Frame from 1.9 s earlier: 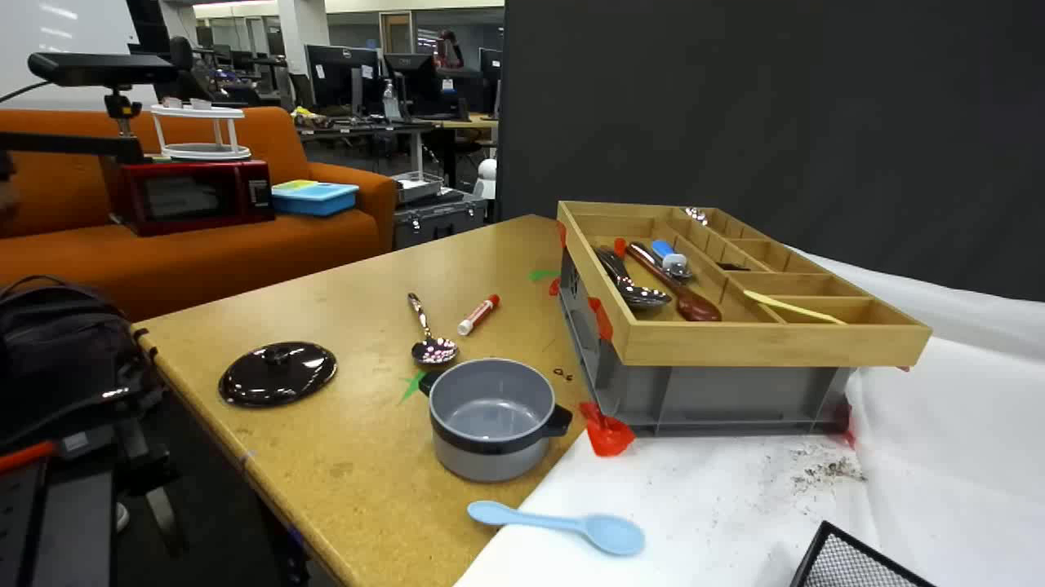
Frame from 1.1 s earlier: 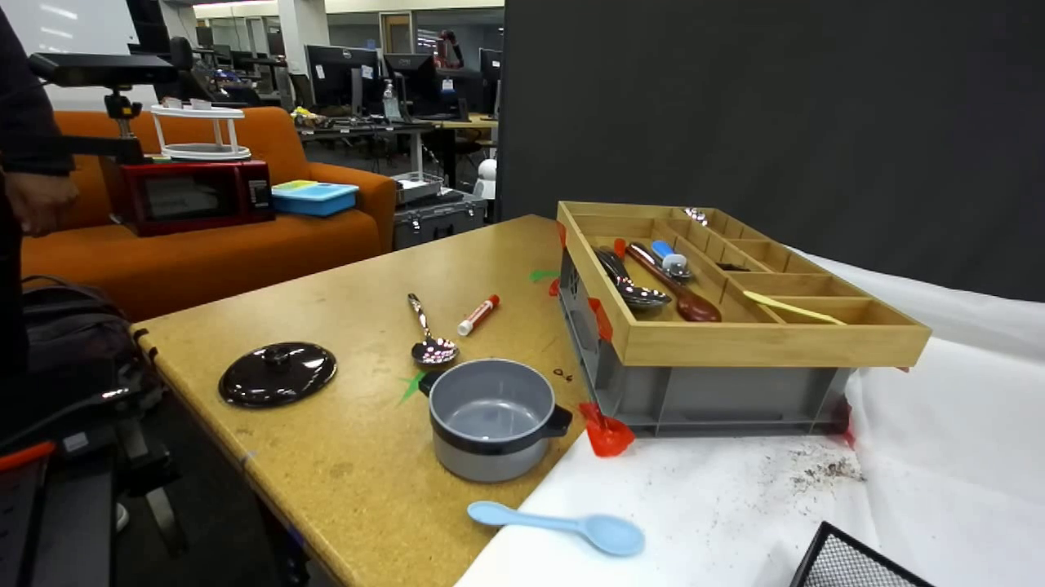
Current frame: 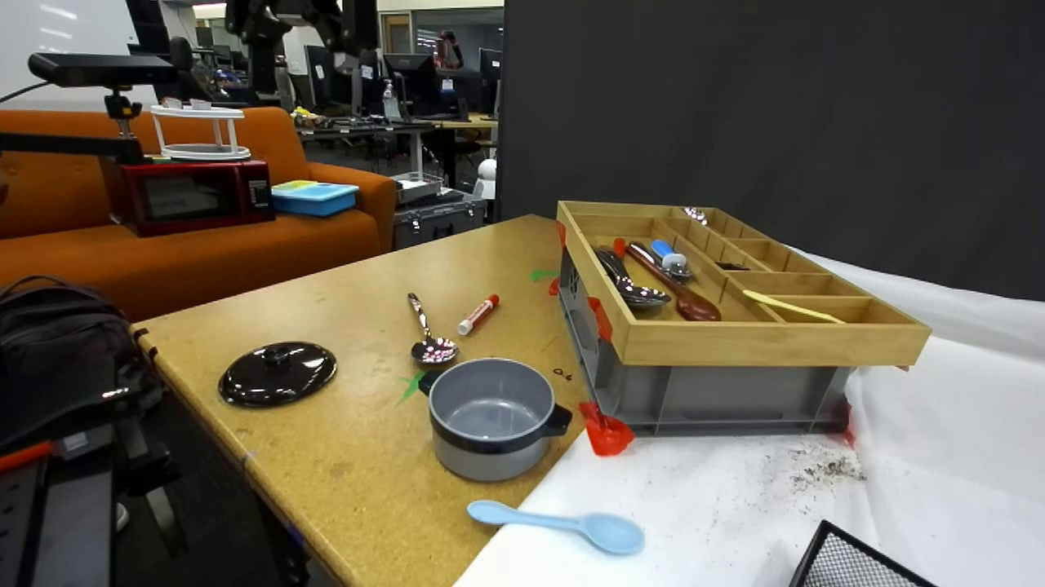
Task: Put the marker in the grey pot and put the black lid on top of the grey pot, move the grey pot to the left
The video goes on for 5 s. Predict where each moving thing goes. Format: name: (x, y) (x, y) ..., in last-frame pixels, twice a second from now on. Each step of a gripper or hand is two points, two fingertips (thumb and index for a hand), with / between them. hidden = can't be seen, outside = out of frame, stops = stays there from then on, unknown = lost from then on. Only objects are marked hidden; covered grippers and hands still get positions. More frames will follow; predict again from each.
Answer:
human hand: (5, 189)/(0, 202) (11, 185)/(2, 204) (33, 185)/(15, 209) (56, 189)/(34, 217) (52, 195)/(30, 222) (65, 190)/(44, 218) (73, 189)/(52, 217) (72, 189)/(50, 216) (66, 187)/(45, 215) (59, 187)/(39, 214) (46, 191)/(27, 216)
gripper: (339, 100)/(268, 91) (374, 153)/(286, 144) (422, 157)/(339, 152) (430, 164)/(353, 157) (436, 215)/(370, 202) (466, 263)/(412, 252) (491, 284)/(444, 273) (491, 313)/(446, 300) (490, 320)/(457, 310) (473, 313)/(463, 310) (458, 305)/(449, 301)

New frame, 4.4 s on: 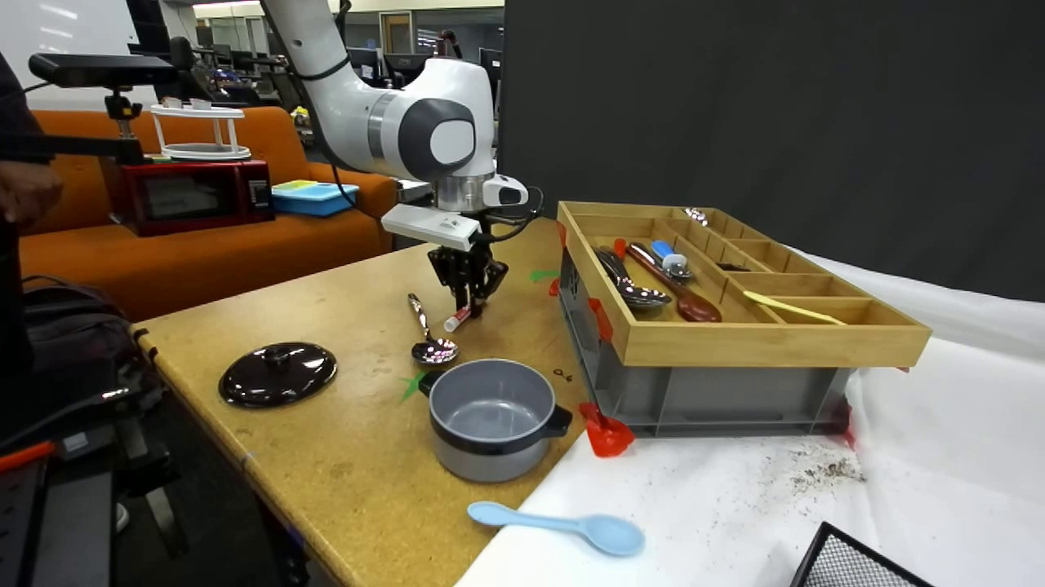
red and white marker: (465, 313) (464, 304) (462, 294) (461, 287) (471, 320) (445, 360) (459, 373) (473, 387) (480, 399) (487, 409) (487, 409)
human hand: (62, 186)/(41, 214) (49, 190)/(29, 215) (35, 194)/(17, 217) (22, 197)/(6, 218) (11, 196)/(2, 215) outside outside (8, 199)/(0, 215) outside outside outside
gripper: (477, 314)/(462, 310) (463, 310)/(454, 307) (455, 280)/(445, 275) (477, 291)/(467, 285) (492, 331)/(482, 322) (460, 372)/(450, 361) (480, 376)/(470, 366) (486, 398)/(477, 388) (495, 400)/(467, 367) (469, 330)/(423, 290) (395, 294)/(342, 262)

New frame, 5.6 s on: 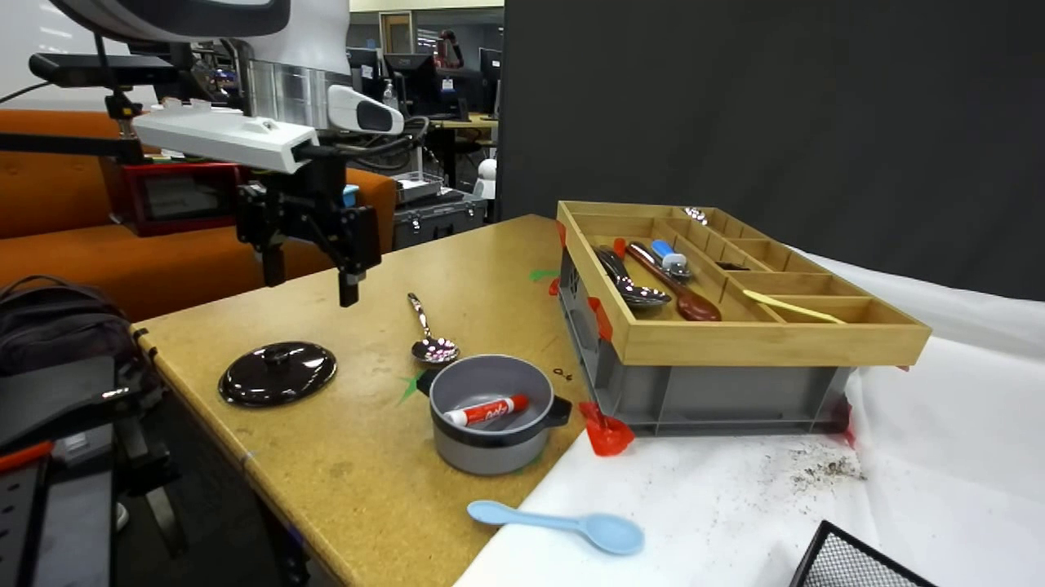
black lid: (278, 373) (278, 373) (278, 373) (278, 373) (278, 373) (278, 373) (276, 372) (287, 369) (310, 362) (346, 330) (414, 314)
gripper: (349, 300)/(280, 284) (349, 301)/(280, 284) (323, 329)/(250, 312) (325, 325)/(253, 312) (300, 347)/(227, 334) (312, 358)/(239, 348) (303, 364)/(257, 359) (297, 357)/(271, 354) (319, 354)/(293, 350) (355, 316)/(330, 311) (417, 293)/(392, 286)

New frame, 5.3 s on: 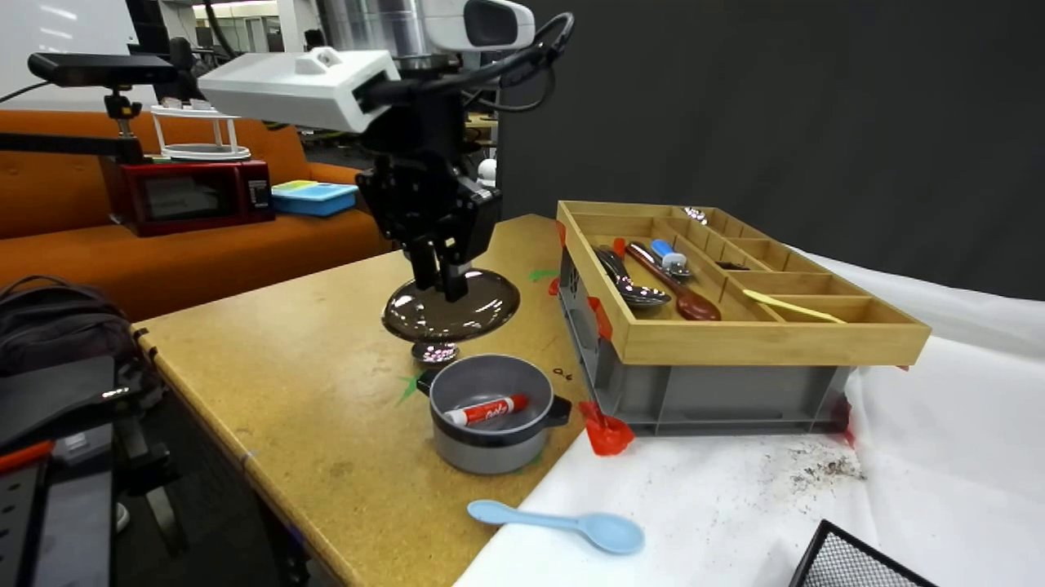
black lid: (451, 305) (471, 347) (486, 384) stops
gripper: (456, 295)/(430, 286) (478, 339)/(454, 327) (494, 370)/(471, 356) (499, 381)/(477, 365) (498, 378)/(477, 363) (499, 380)/(477, 366) (502, 385)/(465, 361) (475, 361)/(414, 325) (417, 311)/(354, 278) (377, 282)/(309, 257) (366, 284)/(289, 268)

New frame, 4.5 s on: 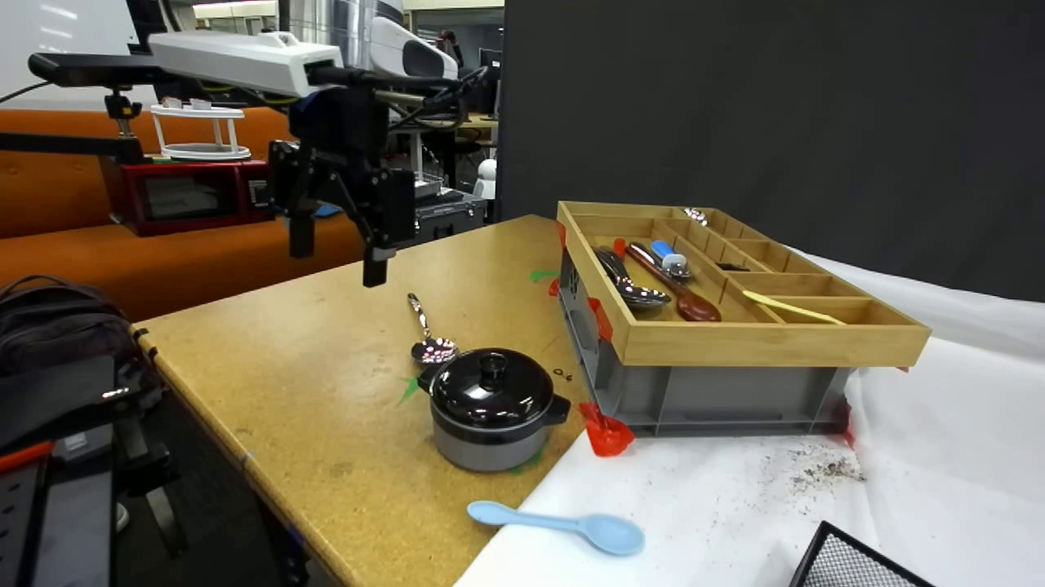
black lid: (491, 388) (491, 388) (491, 388) (491, 388) (491, 388) (491, 388) (491, 388) (491, 388) (487, 383) (476, 363) (466, 337)
grey pot: (491, 413) (491, 413) (491, 413) (491, 413) (491, 413) (491, 413) (491, 413) (491, 412) (487, 406) (476, 385) (466, 358)
gripper: (375, 281)/(306, 258) (368, 286)/(290, 270) (411, 343)/(314, 328) (425, 373)/(315, 361) (481, 349)/(365, 350) (523, 359)/(408, 381) (585, 425)/(505, 444) (564, 446)/(546, 450) (526, 452)/(525, 453) (493, 427)/(492, 428) (471, 384)/(471, 384)

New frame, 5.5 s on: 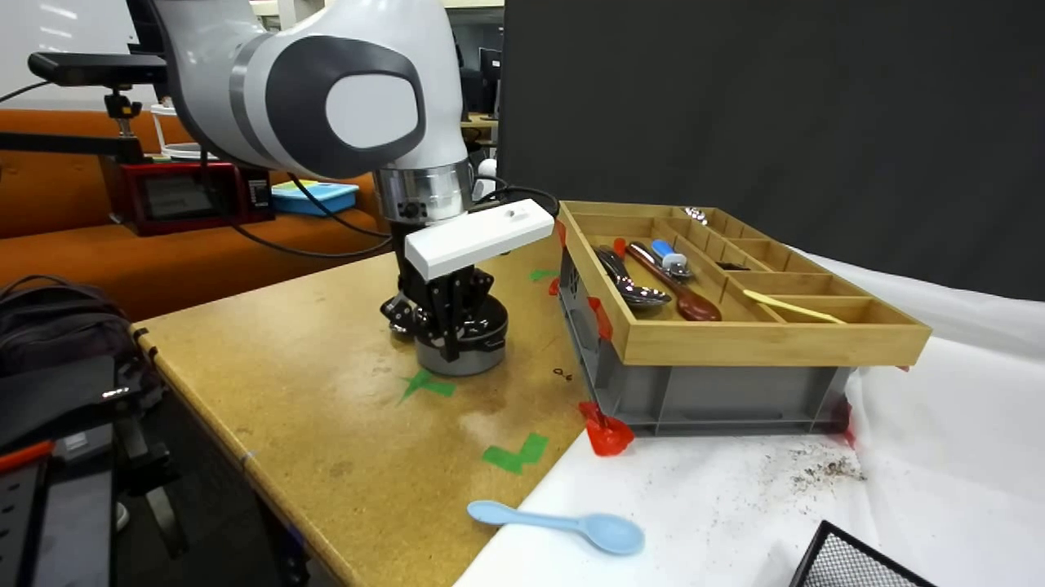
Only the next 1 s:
gripper: (450, 355)/(449, 355) (452, 364)/(451, 364) (458, 309)/(439, 312)

